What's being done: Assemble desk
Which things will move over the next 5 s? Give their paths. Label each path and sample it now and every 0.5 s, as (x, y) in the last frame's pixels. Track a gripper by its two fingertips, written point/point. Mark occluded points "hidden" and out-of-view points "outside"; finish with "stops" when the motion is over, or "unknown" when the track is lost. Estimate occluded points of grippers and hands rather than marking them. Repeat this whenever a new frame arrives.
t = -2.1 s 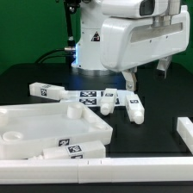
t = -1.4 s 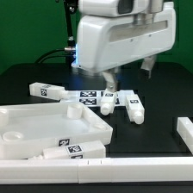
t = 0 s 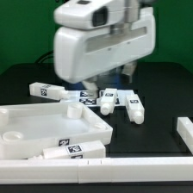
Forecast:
white tabletop with sockets: (47, 128) (47, 128) (47, 128) (47, 128) (45, 128) (43, 128) (65, 126) (66, 128) (68, 129) stops
gripper: (94, 96)/(119, 85) (78, 99)/(106, 88) (84, 117)/(109, 109) (79, 120)/(104, 113) (86, 120)/(97, 116) (92, 118)/(92, 118) (114, 119)/(114, 119) (115, 119)/(115, 119) (95, 121)/(110, 116) (79, 125)/(105, 113) (88, 129)/(107, 117)

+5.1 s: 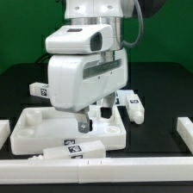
white tabletop with sockets: (69, 129) (69, 129) (69, 129) (69, 129) (70, 128) (71, 128) (72, 128) (72, 128) (72, 127) (73, 126) (73, 126)
gripper: (87, 130)/(104, 118) (86, 145)/(91, 130) (91, 149)/(92, 133) (91, 153)/(88, 137) (93, 154)/(85, 140) (89, 155)/(83, 141) (83, 155)/(80, 141) (80, 155)/(80, 141) (81, 160)/(80, 146) (86, 158)/(86, 147) (91, 156)/(91, 146)

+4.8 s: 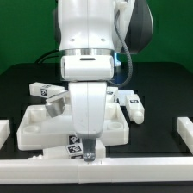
white tabletop with sockets: (73, 126) (73, 126) (73, 126) (73, 125) (70, 123) stops
white table leg: (70, 153) (70, 153) (70, 153) (70, 153) (70, 153) (67, 151) (67, 151) (103, 130) (125, 117) (144, 101) (160, 91)
gripper: (89, 158)/(88, 148) (90, 157)/(91, 147) (106, 156)/(109, 145) (106, 157)/(110, 146) (75, 157)/(84, 148) (75, 154)/(80, 149) (76, 153)/(80, 149) (125, 121)/(130, 119) (126, 119)/(132, 117) (148, 93)/(159, 92) (154, 91)/(167, 89)

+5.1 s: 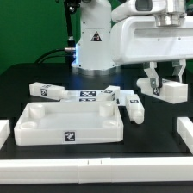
white table leg: (163, 90) (161, 89) (162, 89) (164, 89) (166, 90) (157, 98) (155, 103) (158, 102) (161, 102) (163, 101) (163, 101)
gripper: (160, 86)/(173, 85) (156, 85)/(169, 83) (170, 81)/(183, 79) (169, 83)/(182, 81) (160, 88)/(173, 86) (151, 97)/(163, 96) (149, 102)/(161, 101) (159, 100)/(170, 99) (159, 101)/(170, 100) (140, 89)/(167, 86) (123, 96)/(151, 94)

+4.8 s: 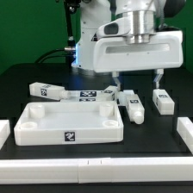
white tabletop with sockets: (70, 123) (70, 123) (70, 123) (69, 123) (63, 122) (61, 124) stops
white table leg: (135, 109) (135, 109) (135, 109) (135, 109) (135, 109) (135, 109) (137, 108) (140, 101) (139, 100) (137, 101) (137, 101)
gripper: (122, 92)/(150, 90) (127, 97)/(154, 96) (126, 98)/(153, 96) (125, 98)/(152, 97) (121, 103)/(149, 101) (123, 108)/(150, 107) (129, 108)/(145, 107) (134, 99)/(145, 99) (132, 101)/(143, 100) (128, 97)/(145, 96) (119, 88)/(146, 86)

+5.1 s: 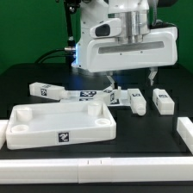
white tabletop with sockets: (61, 124) (61, 124) (61, 124) (61, 124) (61, 124) (60, 122) (60, 123) (81, 126) (94, 131) (105, 139) (135, 144)
gripper: (118, 88)/(146, 86) (98, 93)/(124, 88) (87, 96)/(111, 90) (84, 101)/(94, 91) (69, 106)/(69, 96) (62, 108)/(63, 102) (65, 106)/(65, 106) (90, 110)/(91, 109) (92, 111)/(92, 110) (105, 122)/(105, 121) (130, 124)/(130, 123)

